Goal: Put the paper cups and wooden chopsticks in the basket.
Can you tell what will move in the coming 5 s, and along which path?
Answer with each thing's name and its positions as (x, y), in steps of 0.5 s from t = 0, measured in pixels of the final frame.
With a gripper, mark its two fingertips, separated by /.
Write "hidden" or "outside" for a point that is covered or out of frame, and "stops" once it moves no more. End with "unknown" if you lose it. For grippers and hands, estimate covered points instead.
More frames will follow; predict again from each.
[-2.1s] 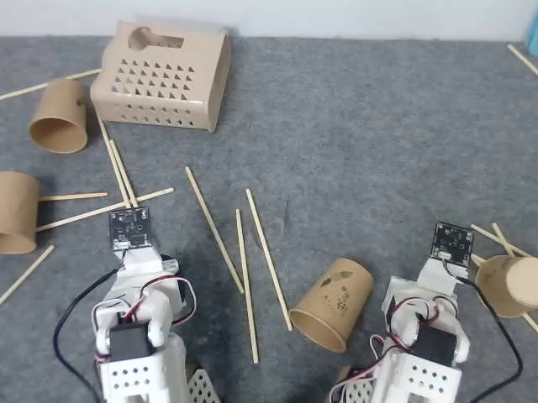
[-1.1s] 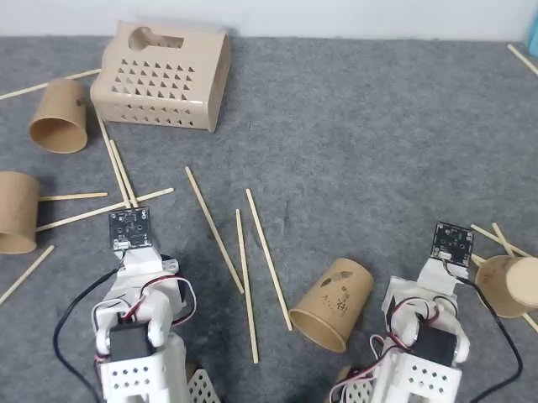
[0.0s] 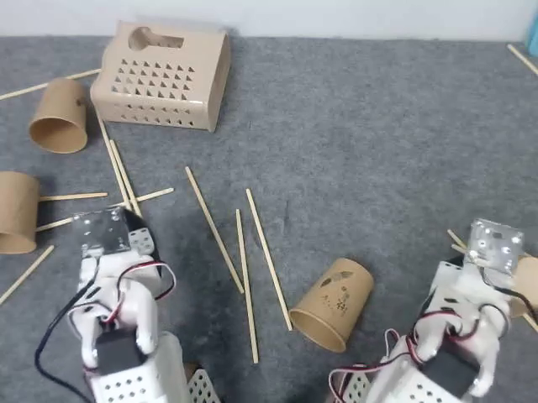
brown paper cup: (509, 285) (509, 285) (509, 285) (509, 285) (509, 285) (509, 285) (512, 297) (519, 327) (527, 361) (533, 384) (535, 387)
wooden chopstick: (504, 274) (504, 274) (504, 274) (504, 274) (504, 274) (504, 274) (502, 281) (499, 293) stops
left gripper: (117, 210)/(124, 207) (129, 184)/(137, 182) (142, 158)/(150, 156) (153, 167)/(161, 165) (153, 167)/(161, 165) (83, 139)/(91, 135) (98, 142)/(105, 139) (125, 164)/(132, 162) (123, 166)/(130, 164) stops
right gripper: (469, 253)/(477, 257) outside outside outside outside outside outside (527, 286)/(535, 293) (520, 255)/(528, 261) (517, 225)/(524, 231) (525, 228)/(533, 234)

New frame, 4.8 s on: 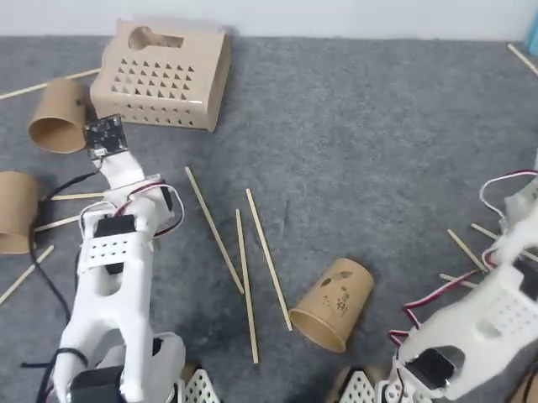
brown paper cup: (535, 387) hidden hidden hidden hidden hidden hidden hidden hidden (478, 284) (467, 286)
right gripper: (525, 228)/(533, 234) outside outside outside outside outside outside outside (481, 254)/(491, 262) (473, 235)/(483, 242) (520, 228)/(529, 235)

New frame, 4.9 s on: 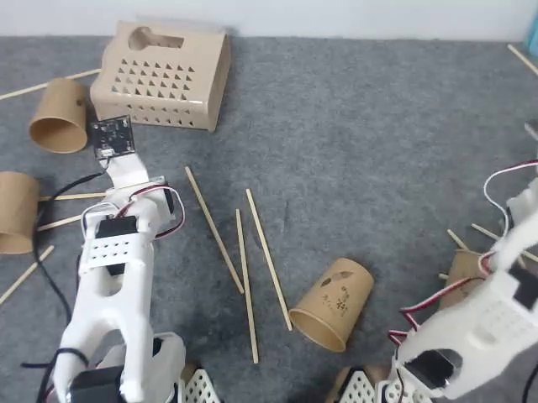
brown paper cup: (467, 286) (467, 286) (467, 286) (467, 286) (467, 288) (467, 291) (464, 296) (461, 300) (457, 305) stops

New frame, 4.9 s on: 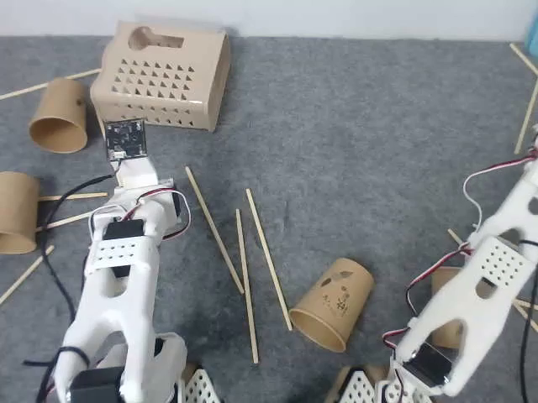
wooden chopstick: (535, 69) (535, 69) (535, 69) (535, 69) (535, 69) (535, 69) (535, 69) (528, 73) (516, 79) (493, 79) (428, 55)
wooden chopstick: (530, 110) (529, 111) (528, 114) (527, 116) (527, 116) hidden hidden hidden hidden (498, 122) (420, 118)
right gripper: outside (523, 155)/(536, 163) (516, 160)/(533, 167) outside (523, 154)/(536, 161) (523, 157)/(535, 163) (523, 161)/(531, 165) (517, 162)/(524, 166) (507, 162)/(513, 165) (486, 162)/(492, 164) (421, 165)/(429, 165)

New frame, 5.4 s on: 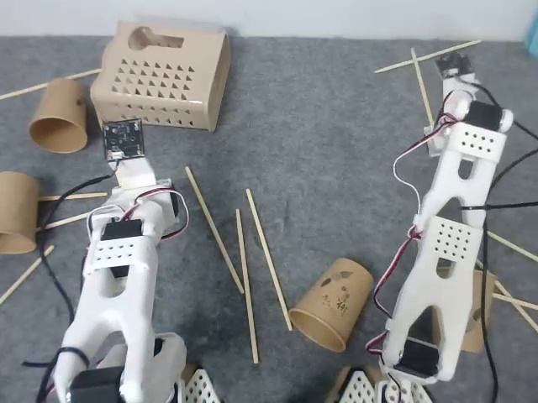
wooden chopstick: (424, 94) (402, 97) (416, 118) (441, 162) (435, 170) (435, 170) (437, 169) (441, 160) (449, 133) (452, 117) (455, 107)
right gripper: (435, 146)/(442, 146) (415, 148)/(423, 147) (442, 165)/(449, 163) (468, 202)/(475, 201) (461, 175)/(477, 175) (424, 154)/(438, 151) (428, 144)/(437, 142) (443, 118)/(450, 119) (463, 91)/(469, 94) (472, 74)/(478, 77) (477, 61)/(484, 64)

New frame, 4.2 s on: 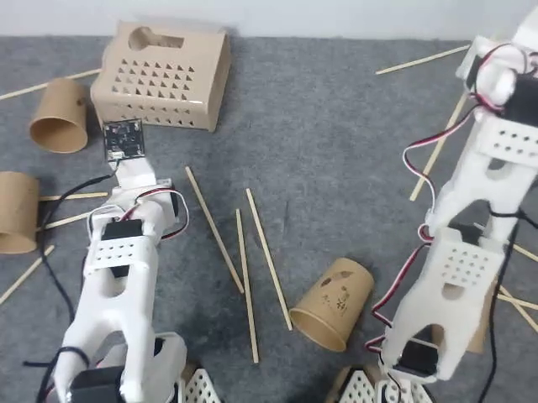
wooden chopstick: (451, 123) (453, 113) (456, 104) (458, 94) (458, 87) (458, 89) (457, 104) (449, 82) (426, 46) (428, 38) hidden
right gripper: (468, 81)/(475, 85) (474, 69)/(481, 72) (479, 56)/(487, 59) (485, 43)/(493, 46) (478, 51)/(486, 54) (474, 64)/(483, 67) (474, 87)/(482, 93) (465, 69)/(474, 75) (440, 31)/(450, 37) (447, 23)/(456, 29) (458, 35)/(467, 41)

